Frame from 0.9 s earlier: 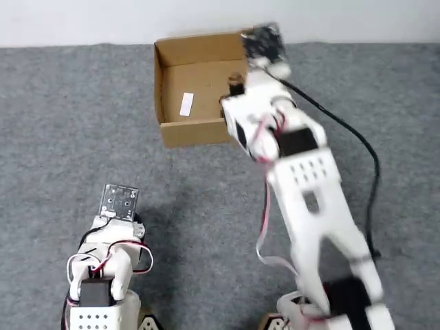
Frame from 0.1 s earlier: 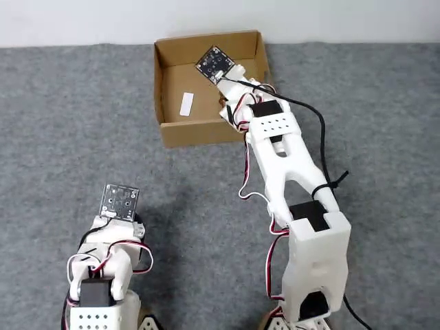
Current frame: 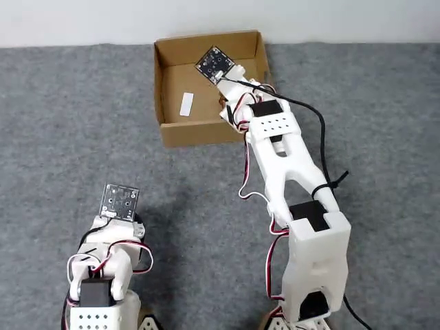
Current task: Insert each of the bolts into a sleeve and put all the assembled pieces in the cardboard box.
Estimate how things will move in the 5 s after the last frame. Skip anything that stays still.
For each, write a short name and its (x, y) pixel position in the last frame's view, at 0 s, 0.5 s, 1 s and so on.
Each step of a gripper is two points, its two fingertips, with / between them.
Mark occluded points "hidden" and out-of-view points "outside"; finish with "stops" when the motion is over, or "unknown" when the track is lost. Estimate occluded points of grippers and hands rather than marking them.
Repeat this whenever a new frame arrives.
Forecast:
right gripper: (231, 113)/(241, 107) (230, 114)/(243, 107) (242, 106)/(256, 100) (273, 140)/(287, 137) (305, 173)/(317, 173) (303, 222)/(312, 222) (303, 239)/(310, 240) (307, 243)/(313, 243) stops

